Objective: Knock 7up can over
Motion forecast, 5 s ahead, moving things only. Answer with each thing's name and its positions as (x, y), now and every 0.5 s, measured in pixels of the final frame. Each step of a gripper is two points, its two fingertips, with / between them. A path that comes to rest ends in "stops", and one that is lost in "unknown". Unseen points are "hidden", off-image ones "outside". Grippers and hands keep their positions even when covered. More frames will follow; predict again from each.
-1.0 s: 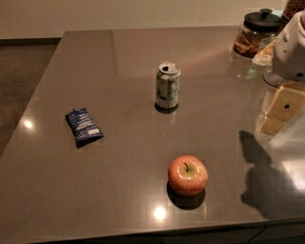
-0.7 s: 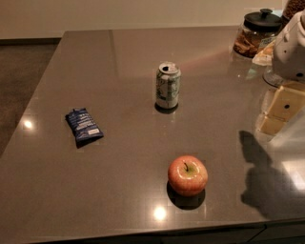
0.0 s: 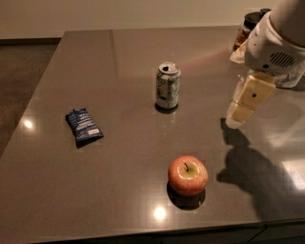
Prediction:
green and silver 7up can: (168, 85) (168, 85) (168, 85) (168, 85) (168, 85) (168, 85) (169, 85) (177, 79) (177, 77) (174, 80) (172, 82)
robot gripper with tan fingers: (233, 124)/(232, 58) (205, 108)/(213, 51) (186, 98)/(201, 47) (167, 95)/(186, 50) (157, 94)/(175, 55) (154, 91)/(168, 62) (157, 86)/(162, 72) (164, 81)/(168, 68) (165, 81)/(168, 67) (162, 84)/(165, 71) (159, 88)/(163, 74)

